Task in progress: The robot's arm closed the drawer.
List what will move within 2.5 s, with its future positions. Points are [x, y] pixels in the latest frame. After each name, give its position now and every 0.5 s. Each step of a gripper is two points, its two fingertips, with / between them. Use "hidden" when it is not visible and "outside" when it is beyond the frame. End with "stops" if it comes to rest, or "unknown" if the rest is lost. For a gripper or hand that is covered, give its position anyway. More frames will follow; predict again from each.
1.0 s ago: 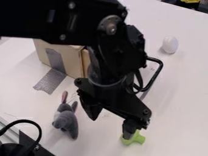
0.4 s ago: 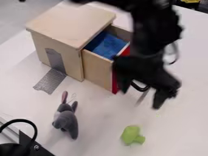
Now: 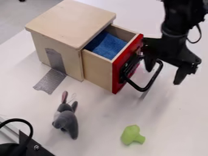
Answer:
wooden drawer with red front: [110, 59] [110, 59] [113, 60] [96, 54] [84, 49] [80, 47]
black robot gripper: [149, 72]/[176, 84] [150, 78]/[171, 89] [151, 86]/[158, 91] [132, 79]/[139, 83] [116, 76]/[123, 80] [110, 67]/[127, 74]

